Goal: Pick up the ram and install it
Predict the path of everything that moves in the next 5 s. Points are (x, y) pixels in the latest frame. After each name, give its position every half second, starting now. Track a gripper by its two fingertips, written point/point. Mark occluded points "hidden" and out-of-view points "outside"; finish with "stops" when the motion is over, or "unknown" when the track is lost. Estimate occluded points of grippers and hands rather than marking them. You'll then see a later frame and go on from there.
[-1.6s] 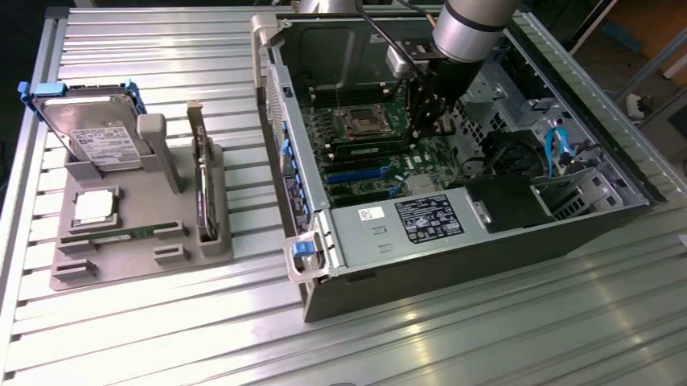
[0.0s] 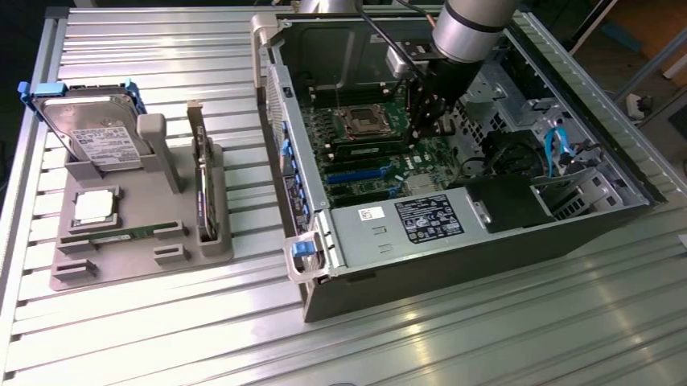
gripper: (412, 136)/(412, 136) (413, 134)/(413, 135) (416, 129)/(416, 129) (417, 127)/(417, 127) (416, 127)/(416, 127) (408, 128)/(408, 128) (399, 129)/(400, 129) (390, 130)/(391, 130) (386, 131)/(386, 131) stops

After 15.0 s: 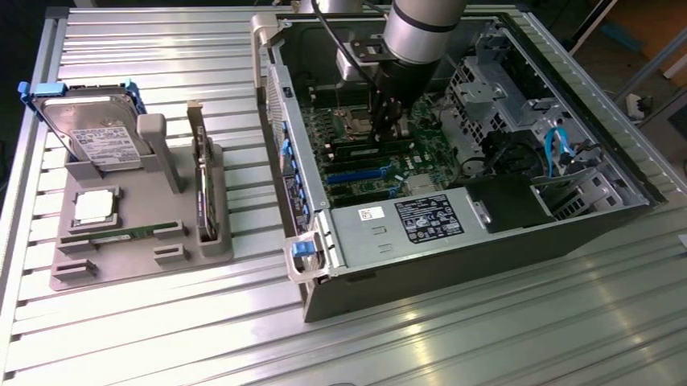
gripper: (376, 140)/(376, 140) (376, 140)/(376, 140) (376, 140)/(376, 141) (376, 140)/(376, 140) (376, 139)/(376, 139) (376, 139)/(376, 139) (376, 139)/(376, 139) (366, 140)/(366, 140) (357, 141)/(357, 141) (351, 142)/(351, 142) (349, 142)/(349, 142)

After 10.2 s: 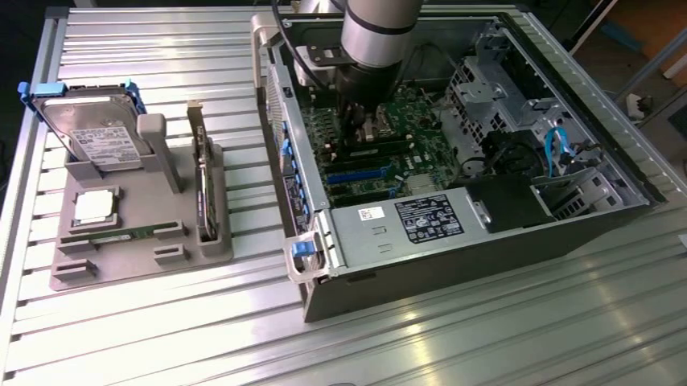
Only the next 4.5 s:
gripper: (347, 144)/(347, 144) (348, 141)/(348, 142) (348, 139)/(348, 139) (349, 135)/(349, 135) (350, 133)/(350, 133) (350, 130)/(350, 131) (351, 129)/(351, 129) stops

